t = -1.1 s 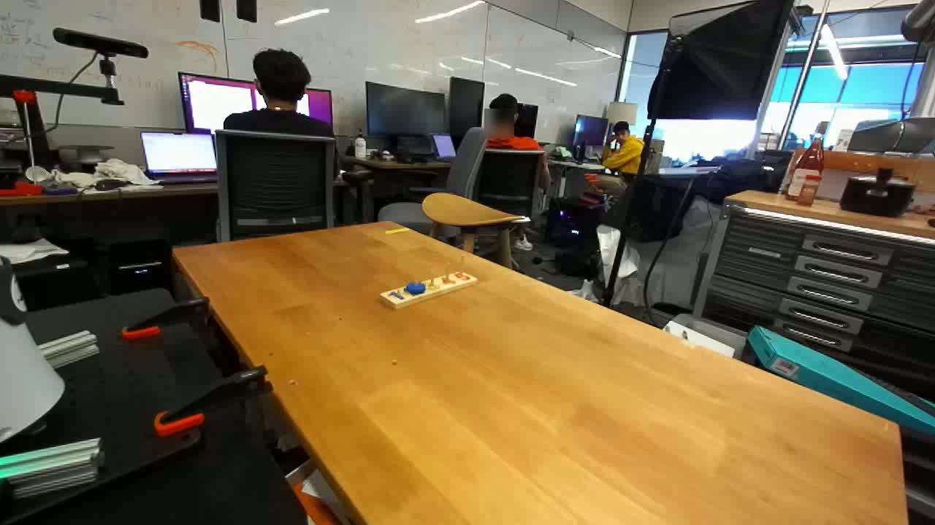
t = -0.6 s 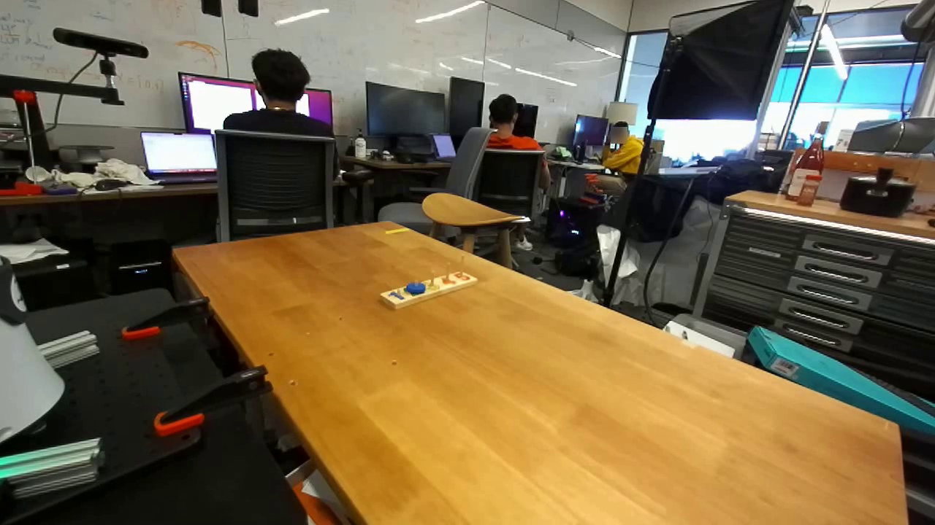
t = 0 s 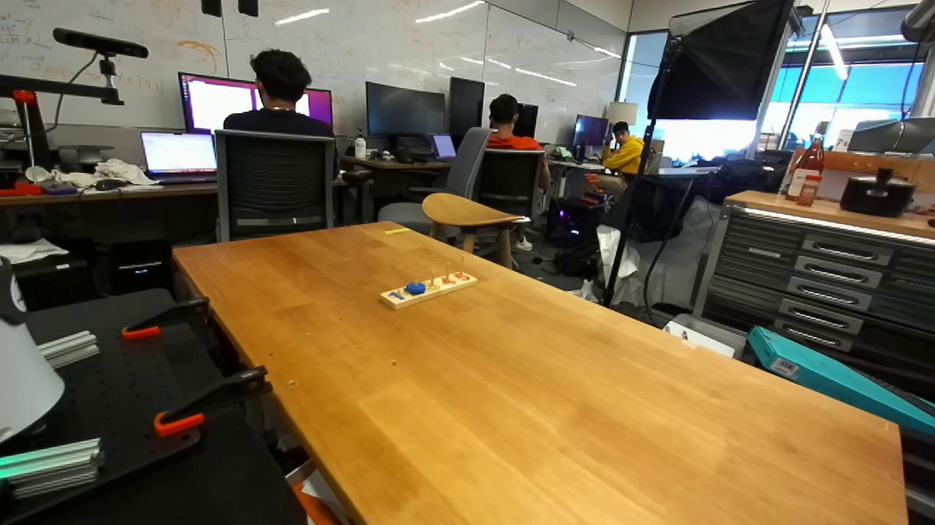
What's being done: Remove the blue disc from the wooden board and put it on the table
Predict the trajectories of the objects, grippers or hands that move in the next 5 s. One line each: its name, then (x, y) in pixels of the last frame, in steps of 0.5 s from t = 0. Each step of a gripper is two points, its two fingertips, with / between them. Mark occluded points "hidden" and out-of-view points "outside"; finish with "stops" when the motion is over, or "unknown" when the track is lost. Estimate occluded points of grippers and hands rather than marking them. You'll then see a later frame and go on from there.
gripper: (249, 14)/(215, 16) (249, 14)/(215, 16) (258, 27)/(224, 28) (349, 109)/(317, 104) (404, 184)/(375, 178) (421, 231)/(394, 222) (428, 269)/(403, 256) (425, 285)/(401, 272) (422, 289)/(399, 275) (425, 293)/(408, 282) (424, 291)/(414, 284)

